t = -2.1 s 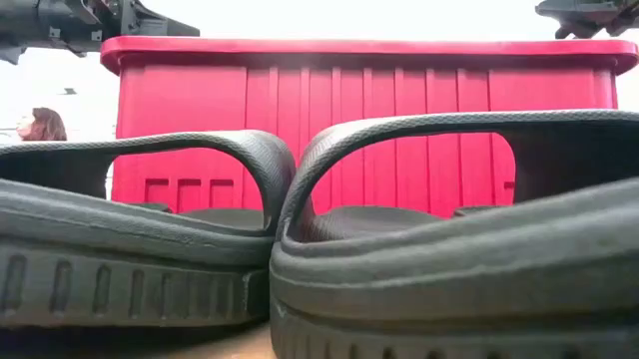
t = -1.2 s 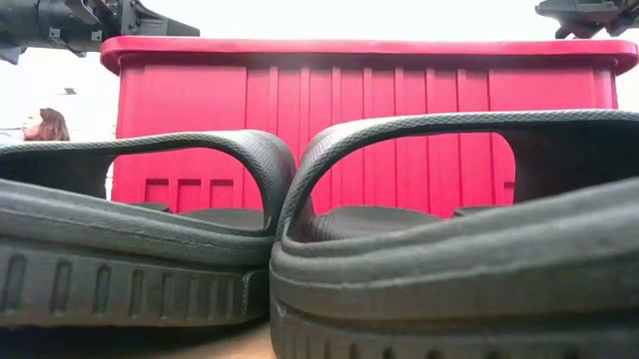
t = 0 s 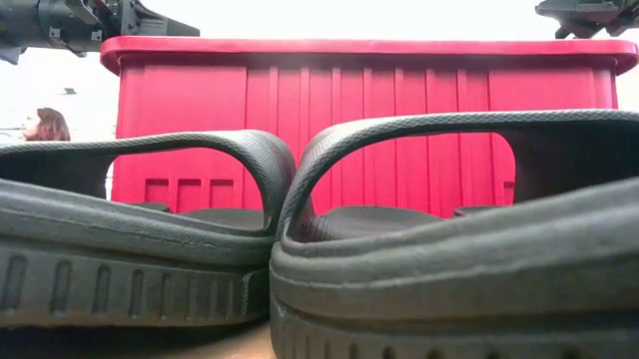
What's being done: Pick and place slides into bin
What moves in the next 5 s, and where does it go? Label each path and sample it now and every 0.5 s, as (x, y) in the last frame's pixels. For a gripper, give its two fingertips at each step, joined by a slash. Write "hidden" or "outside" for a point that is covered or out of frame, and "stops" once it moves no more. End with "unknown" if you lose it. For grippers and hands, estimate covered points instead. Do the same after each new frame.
robot's right gripper: (540, 16)/(540, 16) (540, 16)/(540, 16) (540, 16)/(540, 16) outside outside outside outside outside outside outside outside

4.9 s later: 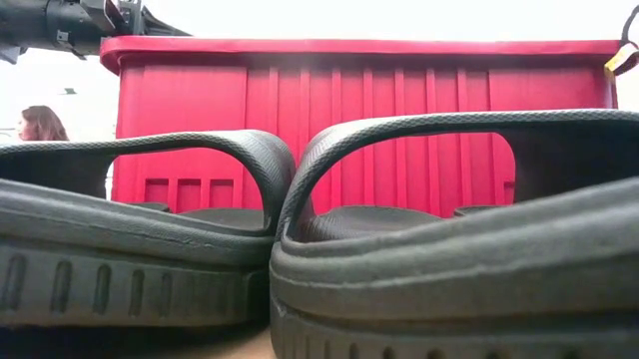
robot's right gripper: outside outside outside outside outside outside outside outside (464, 26)/(464, 26) (473, 127)/(473, 128) (490, 170)/(490, 170)

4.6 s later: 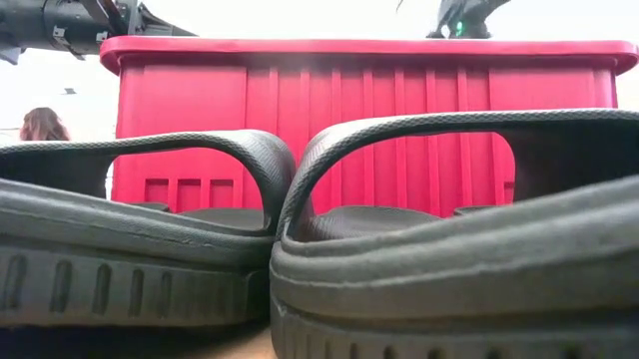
robot's right gripper: (476, 140)/(475, 141) (490, 173)/(489, 174) (485, 187)/(484, 188) (489, 190)/(488, 191) (487, 191)/(481, 200) (465, 130)/(460, 138) outside outside outside outside outside

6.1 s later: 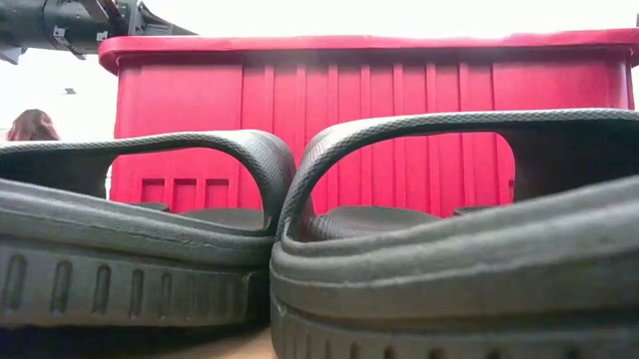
robot's right gripper: outside outside outside outside outside outside outside outside (433, 39)/(433, 40) (415, 123)/(415, 123) (415, 170)/(415, 170)

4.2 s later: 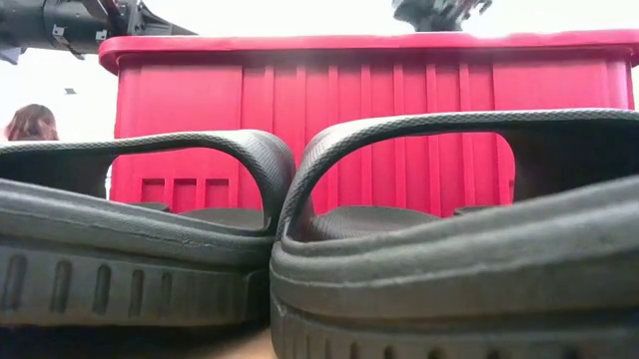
robot's right gripper: (420, 78)/(419, 79) (413, 146)/(412, 146) (414, 180)/(414, 181) (427, 191)/(427, 192) (430, 190)/(429, 192) (426, 190)/(423, 199) (392, 170)/(388, 176) (358, 186)/(358, 186) (381, 224)/(381, 224) (375, 220)/(375, 220) (366, 211)/(366, 211)

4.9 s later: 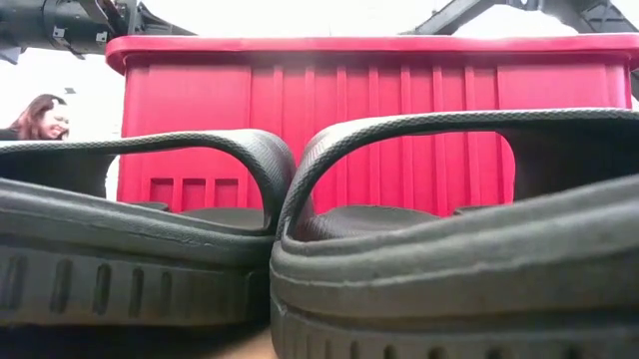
black slide sandal: (529, 219) (529, 219) (529, 219) (529, 219) (529, 219) (529, 219) (529, 219) (529, 219) (529, 219) (529, 219) (539, 209)
robot's left gripper: (205, 45)/(205, 43) (206, 45)/(205, 43) (205, 46)/(205, 44) (205, 46)/(205, 44) (203, 4)/(202, 1) outside outside outside outside stops
robot's right gripper: (357, 204)/(357, 204) (373, 225)/(373, 225) (384, 229)/(384, 229) (363, 193)/(363, 193) outside outside outside outside (611, 2)/(559, 67) outside/(585, 179) outside

